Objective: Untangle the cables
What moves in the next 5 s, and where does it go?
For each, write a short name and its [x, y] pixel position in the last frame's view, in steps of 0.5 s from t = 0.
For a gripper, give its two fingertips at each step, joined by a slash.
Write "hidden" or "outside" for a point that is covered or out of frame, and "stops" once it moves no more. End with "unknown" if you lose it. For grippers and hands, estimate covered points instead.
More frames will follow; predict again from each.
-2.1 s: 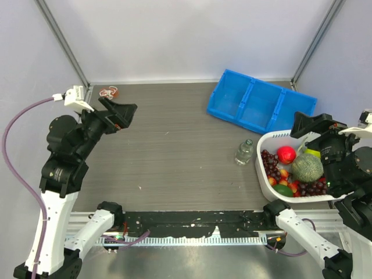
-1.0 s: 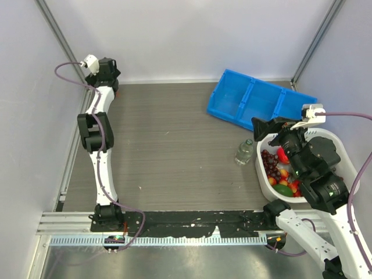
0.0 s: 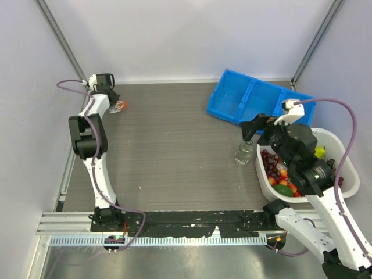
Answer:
white cable: [117, 107] [155, 146] [162, 166] [161, 166] [161, 166] [161, 166] [161, 166] [163, 166] [168, 167] [172, 168] [180, 163]
white cable: [116, 108] [154, 147] [160, 166] [159, 167] [159, 167] [159, 167] [159, 167] [161, 167] [165, 168] [169, 168] [172, 168]
thin orange cable: [120, 106] [159, 146] [164, 164] [163, 166] [163, 166] [163, 166] [163, 166] [165, 166] [169, 167] [175, 168] [179, 167]
robot's left gripper: [115, 101]/[116, 100] [158, 140]/[159, 140] [158, 162]/[169, 154] [151, 166]/[160, 161] [152, 170]/[162, 163] [153, 170]/[161, 165] [152, 167]/[158, 163] [151, 170]/[160, 164] [152, 169]/[160, 165] [160, 160]/[169, 157] [166, 169]/[177, 166]
robot's right gripper: [241, 123]/[262, 124] [215, 141]/[233, 141] [188, 163]/[207, 159] [176, 165]/[182, 163] [169, 161]/[175, 159] [167, 165]/[173, 162] [167, 164]/[174, 162] [171, 162]/[171, 162] [178, 161]/[178, 161] [184, 165]/[184, 165] [184, 160]/[185, 160]

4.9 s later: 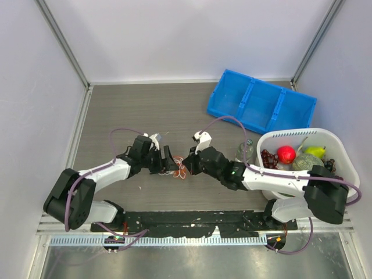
white cable: [177, 167] [189, 152] [197, 145] [183, 155] [178, 160] [179, 161] [178, 160] [177, 159] [169, 150] [157, 141] [149, 127]
robot's left gripper: [166, 170]/[178, 167] [166, 167]/[174, 165] [164, 166]/[176, 164] [169, 146]/[178, 154] [181, 140]/[185, 144] [182, 145]/[184, 151] [176, 144]/[180, 153] [178, 146]/[180, 149] [165, 130]/[165, 130] [148, 114]/[148, 114] [133, 95]/[134, 95]
robot's right gripper: [184, 162]/[184, 162] [207, 133]/[208, 133] [222, 127]/[222, 127] [203, 140]/[204, 140] [190, 148]/[190, 148] [190, 147]/[190, 147] [190, 147]/[190, 147] [190, 147]/[190, 147] [176, 153]/[186, 142] [168, 164]/[179, 154] [162, 163]/[169, 157]

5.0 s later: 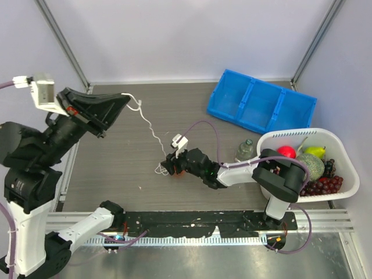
white cable: [149, 126] [137, 115] [87, 148] [150, 123] [171, 110] [163, 135] [173, 123] [194, 114] [211, 103] [223, 89] [250, 91]
robot's left gripper: [131, 93]/[131, 93] [101, 66]/[101, 67] [68, 52]/[68, 53] [137, 68]/[137, 68] [146, 75]/[146, 75] [149, 78]/[149, 79] [141, 102]/[141, 102] [165, 141]/[165, 141] [170, 142]/[178, 143] [160, 116]/[175, 120] [161, 104]/[176, 106]
robot's right gripper: [162, 163]/[168, 157] [161, 162]/[165, 159] [164, 162]/[175, 156] [169, 143]/[181, 134] [170, 135]/[181, 124] [167, 125]/[175, 119] [180, 116]/[180, 116] [220, 88]/[220, 88] [227, 84]/[227, 84] [243, 64]/[244, 64] [263, 66]/[264, 66]

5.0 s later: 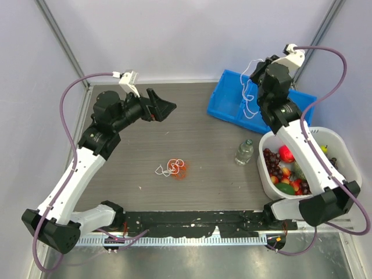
white cable: [249, 91] [258, 96] [256, 109] stops
white cable: [170, 167] [170, 167] [170, 167] [170, 167] [170, 167] [170, 167] [170, 167] [167, 166] [160, 152] [135, 135] [143, 132]
robot's left gripper: [161, 102]/[176, 105] [160, 109]/[176, 112] [160, 110]/[175, 113] [161, 111]/[176, 114] [160, 146]/[168, 145] [149, 169]/[157, 163] [155, 177]/[159, 170] [155, 169]/[156, 169] [153, 143]/[153, 143] [125, 103]/[126, 104] [133, 101]/[133, 101]
robot's right gripper: [261, 64]/[262, 64] [279, 69]/[279, 69] [261, 86]/[273, 93] [197, 131]/[208, 129] [181, 159]/[190, 157] [177, 167]/[185, 166] [178, 166]/[187, 165] [174, 170]/[183, 167] [174, 162]/[177, 162] [177, 162]/[183, 162] [179, 153]/[190, 148]

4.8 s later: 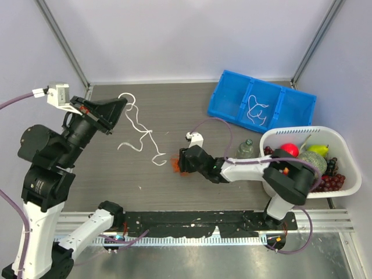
white cable: [140, 131] [147, 134] [152, 136] [154, 134] [155, 131] [148, 129] [149, 136] [150, 135] [151, 133] [153, 134] [161, 137]
robot's left gripper: [126, 97]/[127, 97] [137, 105]/[138, 105] [143, 108]/[143, 109] [144, 108]/[144, 108] [141, 104]/[141, 105] [136, 97]/[136, 97] [132, 95]/[133, 95] [134, 99]/[135, 99] [137, 98]/[137, 98] [144, 102]/[144, 102] [151, 104]/[151, 105]
robot's right gripper: [179, 163]/[188, 161] [177, 147]/[188, 140] [159, 146]/[166, 133] [154, 142]/[158, 133] [154, 141]/[155, 141] [149, 148]/[150, 145] [147, 150]/[147, 150] [153, 156]/[153, 155] [166, 160]/[173, 152] [165, 154]/[172, 142] [158, 141]/[159, 140]

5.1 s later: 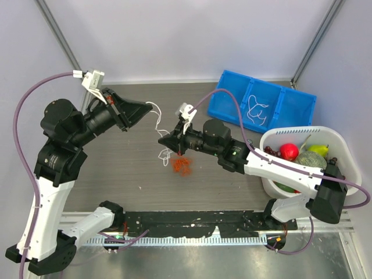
white cable: [162, 138] [195, 122] [247, 108] [261, 108] [257, 111] stops
robot's left gripper: [151, 105]/[151, 105] [143, 111]/[160, 113] [144, 121]/[161, 121] [148, 126]/[163, 126] [148, 125]/[163, 125] [158, 130]/[167, 130] [167, 156]/[172, 154] [169, 156]/[173, 155] [171, 156]/[174, 156] [172, 155]/[172, 155] [171, 150]/[172, 150]
robot's right gripper: [159, 140]/[160, 140] [193, 117]/[193, 117] [252, 87]/[252, 87] [258, 96]/[262, 97] [242, 102]/[253, 102] [190, 152]/[198, 149] [189, 160]/[197, 159] [190, 162]/[197, 161] [190, 162]/[197, 160] [189, 163]/[196, 161] [182, 162]/[190, 159]

